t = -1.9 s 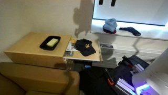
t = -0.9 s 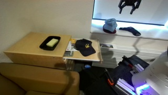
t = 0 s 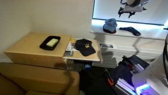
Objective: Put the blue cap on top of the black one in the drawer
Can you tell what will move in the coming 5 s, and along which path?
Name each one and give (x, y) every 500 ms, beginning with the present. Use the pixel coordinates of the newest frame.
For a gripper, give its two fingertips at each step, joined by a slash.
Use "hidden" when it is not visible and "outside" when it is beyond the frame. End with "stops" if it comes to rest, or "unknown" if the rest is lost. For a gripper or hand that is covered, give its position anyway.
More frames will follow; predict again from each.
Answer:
light blue cap: (111, 25) (111, 25) (111, 25) (111, 25) (111, 25) (110, 25) (110, 25) (110, 25) (111, 25) (110, 24) (108, 23)
gripper: (128, 17)/(120, 17) (125, 20)/(117, 19) (115, 21)/(109, 19) (126, 22)/(119, 21) (116, 22)/(110, 19) (115, 22)/(109, 20) (116, 23)/(110, 21) (117, 23)/(112, 22) (115, 23)/(113, 23) (114, 22)/(113, 22) (110, 20)/(109, 20)

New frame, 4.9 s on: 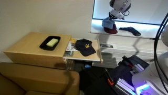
light blue cap: (108, 23) (107, 22) (106, 21) (98, 25) (96, 34) (93, 33) (91, 31) (91, 32) (92, 29) (88, 31) (84, 35)
gripper: (110, 20)/(110, 20) (109, 19)/(109, 19) (110, 18)/(109, 18) (100, 21)/(99, 21) (99, 33)/(98, 33) (94, 27)/(93, 27) (95, 28)/(95, 28) (96, 30)/(96, 30) (99, 25)/(99, 25) (89, 27)/(89, 27) (89, 31)/(89, 31)

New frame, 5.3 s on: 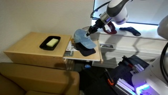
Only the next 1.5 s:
light blue cap: (84, 39) (84, 43) (85, 45) (86, 46)
gripper: (87, 35)/(87, 35) (87, 39)/(87, 39) (90, 42)/(88, 42) (90, 38)/(85, 37)

